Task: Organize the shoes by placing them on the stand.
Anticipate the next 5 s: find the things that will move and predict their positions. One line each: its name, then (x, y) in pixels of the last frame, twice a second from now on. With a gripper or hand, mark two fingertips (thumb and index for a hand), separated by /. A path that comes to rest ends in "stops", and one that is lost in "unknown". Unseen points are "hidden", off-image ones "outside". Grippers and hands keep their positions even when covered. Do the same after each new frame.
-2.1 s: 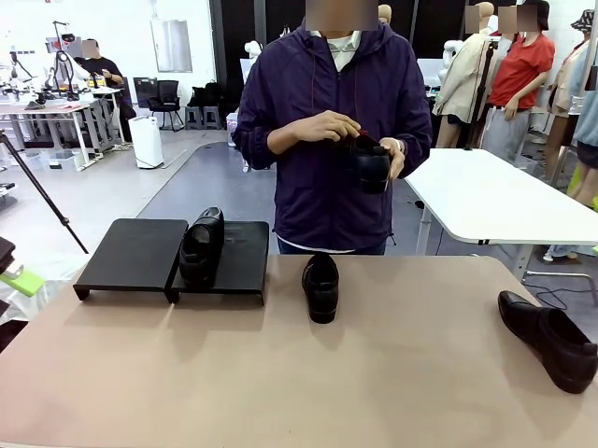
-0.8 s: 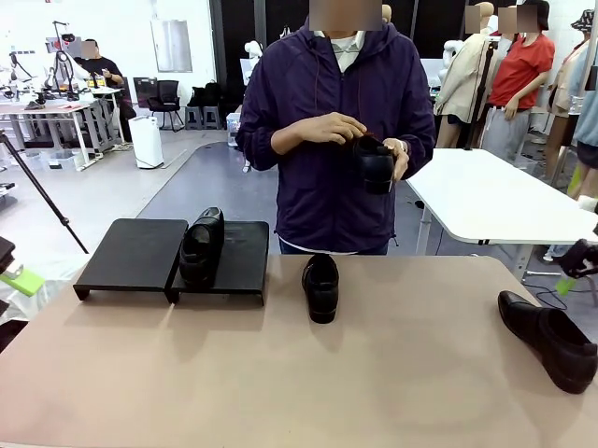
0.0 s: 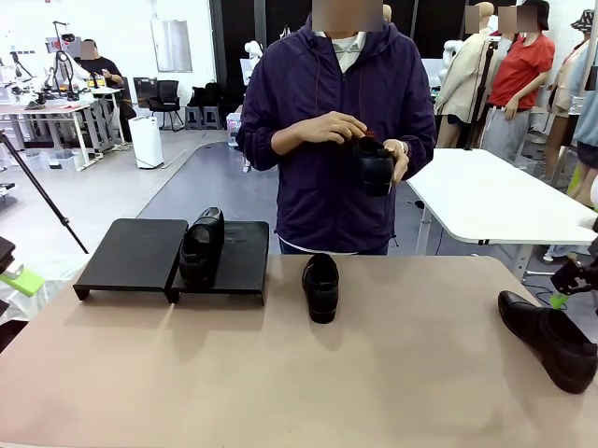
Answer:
black leather shoe with buckle strap: (550, 341) (550, 341) (550, 341) (550, 341) (550, 341) (550, 341) (550, 341) (550, 341) (550, 340) (549, 338) (560, 313)
black leather shoe: (374, 166) (375, 165) (376, 165) (376, 166) (377, 166) (377, 167) (377, 169) (375, 169) (370, 166) (363, 163) (360, 162)
brown wooden shoe brush: (355, 134) (354, 135) (358, 134) (359, 134) (359, 134) (359, 135) (362, 136) (359, 136) (341, 130) (327, 124) (324, 122)
hand on the left: (352, 123)/(366, 129) (352, 124)/(366, 130) (354, 123)/(369, 128) (355, 123)/(370, 128) (356, 123)/(371, 128) (356, 124)/(371, 130) (358, 124)/(373, 130) (353, 124)/(370, 130) (333, 119)/(349, 125) (319, 115)/(335, 121) (315, 115)/(332, 121)
hand on the right: (386, 145)/(395, 182) (386, 144)/(396, 180) (387, 144)/(397, 180) (388, 144)/(398, 181) (388, 145)/(398, 182) (390, 146)/(398, 183) (390, 147)/(399, 184) (387, 147)/(395, 184) (380, 144)/(391, 181) (373, 141)/(384, 178) (369, 141)/(381, 178)
robot's right gripper: (596, 317)/(552, 305) (586, 302)/(543, 291) (587, 310)/(544, 300) (589, 315)/(545, 306) outside/(560, 304) outside/(562, 317) (594, 332)/(555, 332) (587, 335)/(555, 336) (576, 338)/(563, 339) (571, 339)/(567, 339) (577, 323)/(575, 323)

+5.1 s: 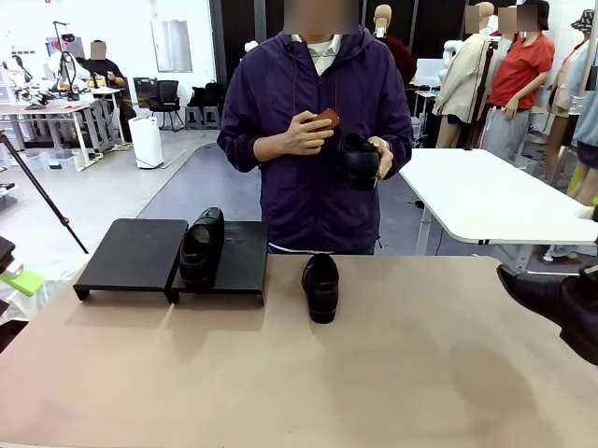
black leather shoe with buckle strap: (563, 307) (575, 309) (572, 317) (570, 325) hidden hidden (592, 334) (528, 369) (368, 425) (336, 415) (305, 406)
black leather shoe: (360, 161) (360, 165) (363, 222) (365, 278) (366, 291) (367, 292) (367, 292) (367, 292) (367, 292) hidden hidden
brown wooden shoe brush: (323, 122) (323, 124) (331, 127) (338, 131) (339, 134) (339, 132) (334, 128) (327, 128) (326, 128) (331, 131) (335, 134)
hand on the left: (315, 115)/(332, 121) (315, 117)/(332, 124) (323, 120)/(338, 128) (331, 123)/(345, 133) (333, 126)/(346, 136) (332, 124)/(346, 133) (327, 121)/(341, 129) (321, 121)/(336, 129) (320, 122)/(335, 129) (325, 126)/(341, 133) (331, 129)/(346, 136)
hand on the right: (369, 141)/(380, 178) (371, 144)/(380, 180) (375, 203)/(384, 236) (379, 263)/(387, 291) (380, 283)/(389, 309) (388, 273)/(392, 294) (365, 248)/(371, 253) (374, 256)/(382, 264) (371, 256)/(379, 266) outside outside
robot's right gripper: (583, 315)/(581, 315) outside outside outside/(596, 333) outside outside outside (583, 370)/(577, 369) outside (336, 420)/(332, 420) (336, 422)/(332, 422)

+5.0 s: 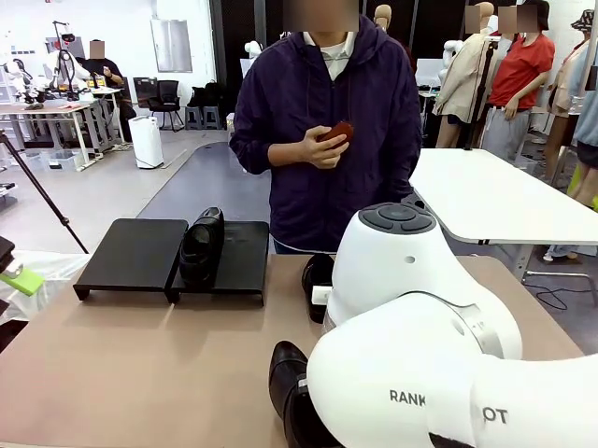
black leather shoe with buckle strap: (305, 406) (300, 400) (295, 394) (290, 387) stops
brown wooden shoe brush: (335, 134) (344, 135) (352, 136) (361, 137) (364, 136) (366, 136) (370, 136) (374, 136) stops
hand on the left: (331, 129)/(346, 136) (339, 129)/(354, 137) (348, 129)/(363, 138) (356, 129)/(371, 139) (359, 128)/(374, 139) (361, 129)/(375, 139) (364, 130)/(379, 140) (369, 129)/(384, 139) stops
robot's left gripper: (29, 290)/outside (29, 290)/outside (29, 290)/outside (29, 290)/outside (29, 290)/outside (29, 290)/outside (29, 290)/outside (29, 290)/outside (29, 290)/outside (29, 290)/outside (76, 304)/(35, 325)
robot's right gripper: (336, 422)/(332, 422) (333, 389)/(329, 389) (314, 389)/(310, 389) (313, 387)/(307, 387) (323, 380)/(292, 379) (379, 342)/(327, 344) (516, 311)/(488, 300) (542, 326)/(523, 304) stops

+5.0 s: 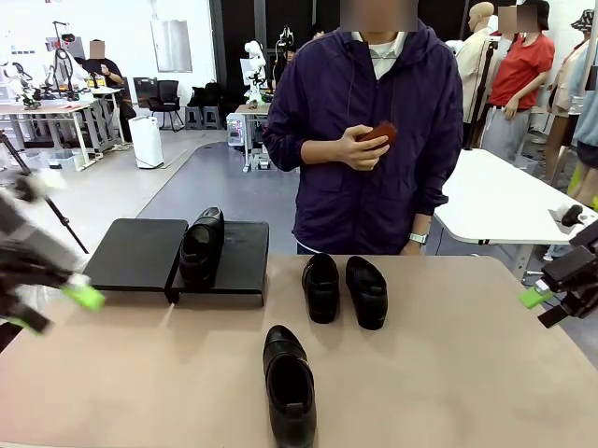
black leather shoe with buckle strap: (290, 387) (290, 387) (290, 387) (290, 387) (290, 387) (290, 387) (287, 371) (284, 355) (265, 311) (250, 295) (249, 285)
brown wooden shoe brush: (377, 136) (371, 136) (365, 136) (361, 136) (361, 135) stops
hand on the left: (372, 129)/(388, 138) (366, 129)/(382, 138) (360, 129)/(376, 139) (357, 129)/(372, 139) (356, 128)/(371, 138) stops
hand on the right: (400, 258)/(407, 268) (396, 257)/(403, 267) (391, 256)/(399, 266) (388, 255)/(396, 265) stops
robot's left gripper: (76, 304)/(35, 325) (270, 380)/(210, 395) (283, 366)/(227, 380) (276, 358)/(226, 377) (286, 382)/(237, 399) (282, 388)/(241, 403) (276, 398)/(259, 404) (272, 388)/(270, 389) (244, 316)/(242, 316) (232, 309)/(229, 309) (219, 292)/(216, 292)

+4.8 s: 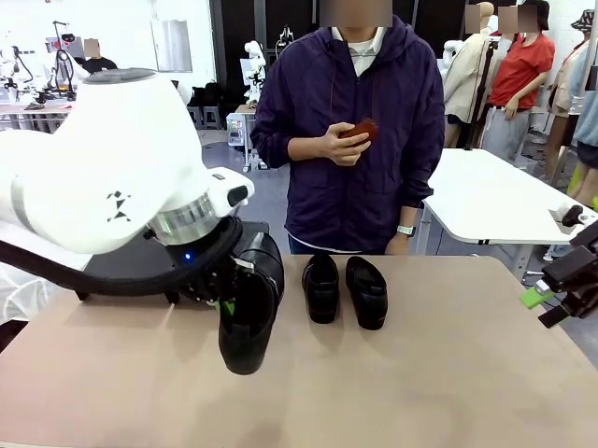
black leather shoe with buckle strap: (251, 302) (246, 258) (242, 234) (239, 221) (244, 231) (239, 246) stops
robot's left gripper: (231, 312)/(228, 312) (215, 251)/(213, 251) (228, 241)/(226, 241) (224, 233)/(223, 233) (228, 241)/(227, 241) (233, 241)/(222, 242) (246, 217)/(217, 220) (256, 195)/(214, 199) (188, 261)/(141, 271) (116, 264)/(72, 298) (133, 289)/(85, 317)

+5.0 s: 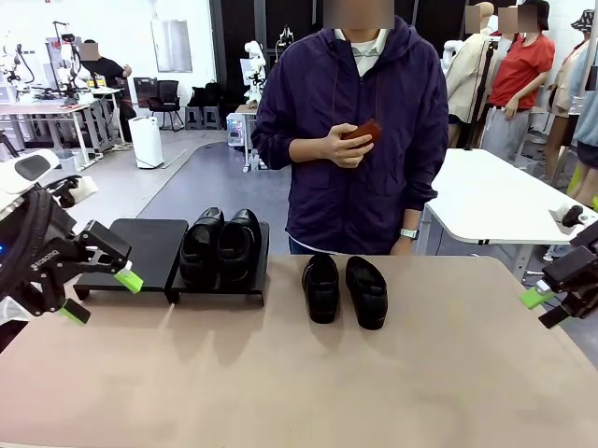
robot's right gripper: (542, 324)/(523, 303) (542, 324)/(523, 303) (443, 294)/(407, 287) (367, 308)/(323, 308) (367, 307)/(324, 307) (361, 272)/(318, 271) (339, 272)/(300, 269) (351, 273)/(314, 269) (352, 279)/(316, 275) (353, 282)/(318, 277) (347, 285)/(321, 281)

